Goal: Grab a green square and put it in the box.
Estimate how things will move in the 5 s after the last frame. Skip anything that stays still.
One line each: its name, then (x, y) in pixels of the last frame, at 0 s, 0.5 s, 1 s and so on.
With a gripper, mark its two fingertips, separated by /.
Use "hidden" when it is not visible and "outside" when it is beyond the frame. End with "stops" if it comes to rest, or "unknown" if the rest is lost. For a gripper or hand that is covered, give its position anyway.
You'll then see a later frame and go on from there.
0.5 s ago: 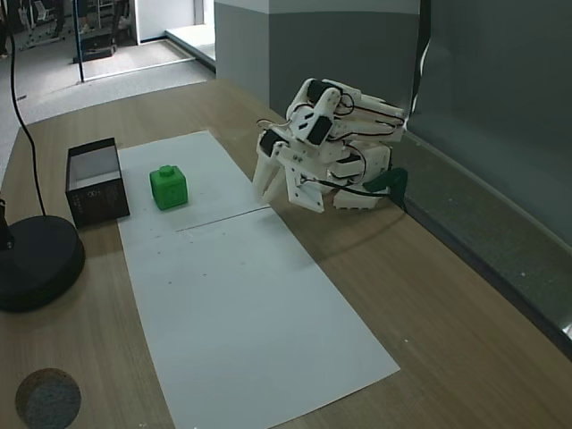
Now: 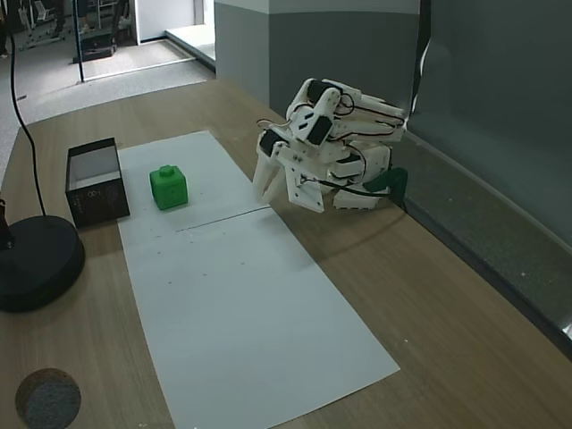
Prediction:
green block: (169, 188) (169, 188) (169, 188) (169, 188) (169, 188) (169, 188) (170, 188) (163, 162) (126, 64) hidden (94, 167)
gripper: (261, 204)/(261, 204) (261, 205)/(261, 205) (232, 189)/(230, 187) (214, 147)/(185, 121) (209, 172)/(165, 174) (195, 178)/(153, 183) (192, 190)/(153, 198) (176, 186)/(155, 188) (118, 74)/(103, 57) (105, 141)/(90, 129) (100, 147)/(77, 129)

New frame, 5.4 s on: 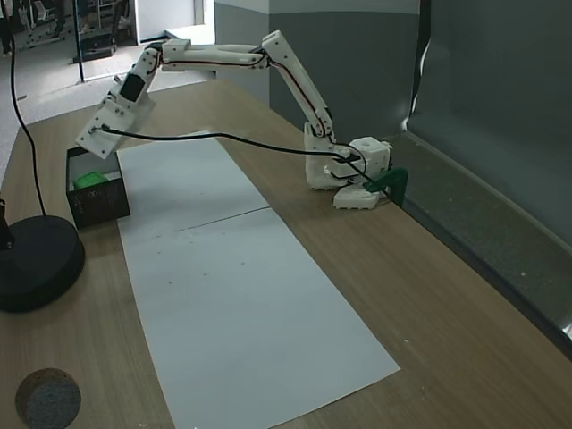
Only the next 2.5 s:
gripper: (108, 152)/(90, 139) (162, 66)/(157, 62) (241, 54)/(238, 49) (210, 116)/(210, 116) (219, 180)/(219, 180) (256, 205)/(256, 205)

